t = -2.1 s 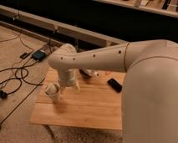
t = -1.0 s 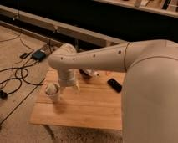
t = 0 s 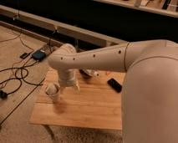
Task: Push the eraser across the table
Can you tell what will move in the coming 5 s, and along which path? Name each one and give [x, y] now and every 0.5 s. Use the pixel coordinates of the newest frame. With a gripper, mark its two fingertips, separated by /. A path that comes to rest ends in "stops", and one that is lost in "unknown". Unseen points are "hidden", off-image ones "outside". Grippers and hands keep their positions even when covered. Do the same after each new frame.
robot's right gripper: [62, 94]/[79, 92] [62, 94]/[79, 92] [64, 91]/[81, 89] [72, 82]/[87, 83] [80, 78]/[94, 82] [89, 81]/[102, 87] [95, 80]/[108, 87] [101, 78]/[113, 86] [105, 76]/[117, 84] stops

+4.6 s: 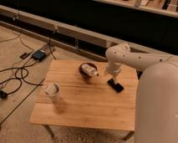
black eraser: [115, 85] [115, 85] [115, 85] [115, 85] [115, 85] [115, 86] [114, 88] [113, 92] stops
robot's right gripper: [105, 76]/[117, 84] [106, 76]/[118, 84] [113, 77]/[125, 84] [116, 78]/[127, 85] [119, 79]/[129, 87] [119, 84]/[130, 91] [115, 87]/[127, 94] [111, 87]/[124, 94] [105, 88]/[118, 95] [107, 87]/[119, 93] [113, 84]/[125, 92]

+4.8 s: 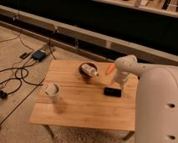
black eraser: [113, 92] [112, 92] [112, 92] [111, 92] [106, 92] [103, 91] [98, 89] [94, 89] [89, 88] [87, 88] [85, 88]
robot's right gripper: [112, 85]/[124, 92] [113, 84]/[124, 92] [113, 86]/[125, 94] [109, 87]/[120, 94] [104, 87]/[115, 94] [100, 87]/[111, 94] [95, 86]/[107, 92] [90, 86]/[102, 92] [86, 85]/[98, 90] [82, 83]/[95, 89] [82, 86]/[94, 91]

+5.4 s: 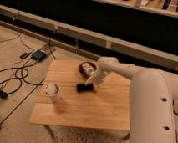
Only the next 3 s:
black eraser: [85, 88] [85, 88] [85, 88] [85, 88] [83, 87] [79, 86] [75, 86]
robot's right gripper: [88, 84]/[100, 91] [98, 81]/[110, 87] [99, 85]/[112, 90] [95, 89]/[109, 93] [92, 89]/[105, 92] [87, 88]/[100, 90] [83, 89]/[96, 90]

